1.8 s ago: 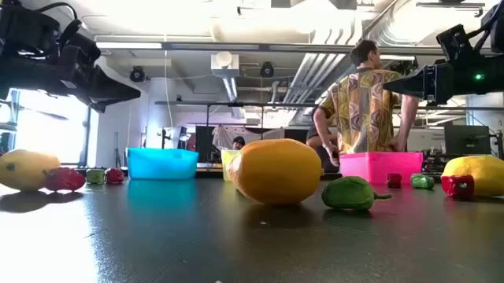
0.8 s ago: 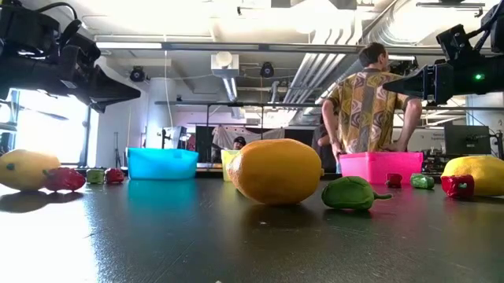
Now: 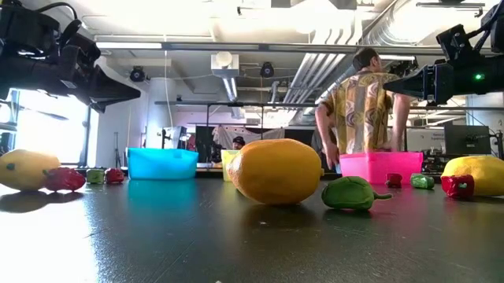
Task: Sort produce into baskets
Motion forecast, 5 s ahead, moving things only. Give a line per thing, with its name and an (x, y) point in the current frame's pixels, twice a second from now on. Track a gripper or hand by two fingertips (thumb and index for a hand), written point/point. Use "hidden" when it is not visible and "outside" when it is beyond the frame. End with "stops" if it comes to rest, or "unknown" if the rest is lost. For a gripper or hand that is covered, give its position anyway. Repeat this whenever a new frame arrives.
left gripper: (139, 94)/(140, 93) (139, 94)/(140, 93) (143, 77)/(145, 75) (156, 71)/(157, 70) (178, 80)/(180, 79) (208, 99)/(210, 98) (227, 142)/(229, 140) (234, 170)/(237, 165) (236, 180)/(241, 173) (236, 183)/(242, 176) (231, 186)/(238, 179)

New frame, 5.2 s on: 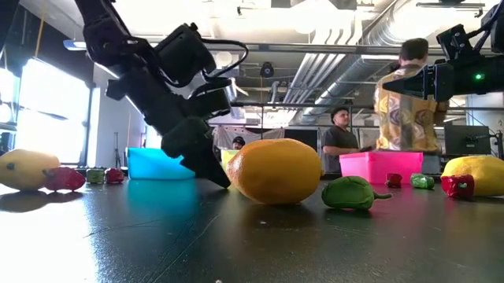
left gripper: (228, 187)/(235, 180) (228, 171)/(233, 167) (236, 160)/(240, 158) (255, 151)/(259, 149) (253, 175)/(257, 170) (251, 175)/(256, 170) (239, 166)/(243, 161) (249, 145)/(252, 143) (254, 141)/(257, 139) (252, 169)/(255, 165) (251, 168)/(254, 164)

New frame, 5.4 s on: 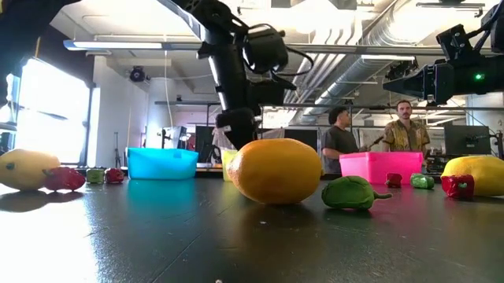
left gripper: (250, 167)/(253, 163) (246, 146)/(249, 143) (246, 147)/(248, 144) (244, 157)/(246, 155) (241, 155)/(245, 153) (238, 162)/(243, 160) (237, 167)/(242, 165) (241, 159)/(246, 156) (254, 127)/(257, 125) (238, 101)/(241, 98) (216, 85)/(219, 82)
human hand: outside outside outside (62, 16)/(7, 1) (63, 41)/(4, 16) (52, 78)/(4, 65) (55, 94)/(12, 74) (91, 30)/(38, 12) outside outside outside

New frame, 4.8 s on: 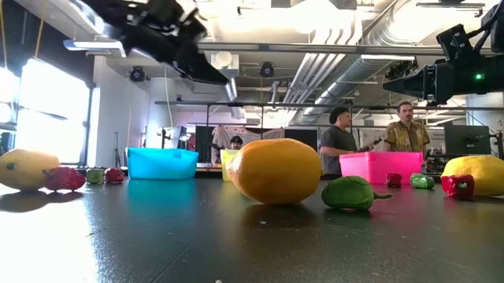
left gripper: (226, 83)/(229, 80) (195, 89)/(198, 86) (146, 97)/(154, 99) (97, 105)/(111, 111) (51, 157)/(84, 159) (57, 170)/(85, 168) (61, 174)/(80, 171) (65, 177)/(74, 175) (64, 171)/(83, 171) (63, 164)/(91, 168) (62, 158)/(100, 164)

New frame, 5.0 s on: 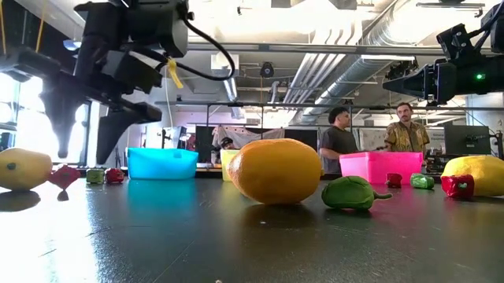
red pepper: (64, 177) (70, 177) (108, 155) hidden hidden hidden hidden hidden hidden hidden hidden
left gripper: (62, 158)/(100, 164) (59, 174)/(90, 180) (97, 162)/(114, 163) (134, 151)/(143, 150) (151, 157)/(158, 155) (162, 161)/(169, 159) (172, 157)/(180, 155) (191, 134)/(196, 132) (203, 97)/(206, 95) (206, 86)/(208, 83) (215, 90)/(216, 87)
right gripper: (383, 87)/(383, 85) (383, 87)/(383, 85) (383, 87)/(383, 85) (383, 87)/(383, 85) (383, 87)/(383, 85) (383, 87)/(383, 85) (383, 87)/(383, 85) (383, 87)/(383, 85) (383, 87)/(383, 85) (383, 84)/(383, 82) (384, 66)/(384, 66)

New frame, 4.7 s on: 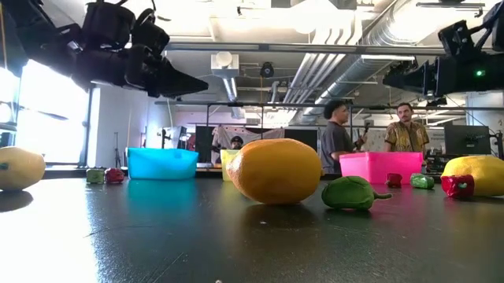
green pepper: (350, 193) (350, 193) (350, 193) (350, 193) (350, 193) (350, 193) (350, 193) (376, 166) (364, 115) (365, 127) hidden
left gripper: (207, 87)/(209, 85) (220, 91)/(221, 88) (217, 94)/(219, 91) (215, 96)/(217, 93) (213, 99)/(214, 96) (202, 101)/(203, 98) (202, 102)/(203, 99) (202, 111)/(203, 108) (203, 108)/(205, 105) (208, 102)/(209, 99) (208, 102)/(209, 99)
right gripper: (383, 82)/(383, 79) (384, 55)/(384, 57) (368, 64)/(366, 73) (352, 74)/(349, 89) (335, 83)/(331, 105) (349, 162)/(346, 158) (363, 202)/(360, 197) (397, 181)/(387, 171) (375, 119)/(371, 116) (371, 130)/(369, 127) (372, 160)/(369, 156)

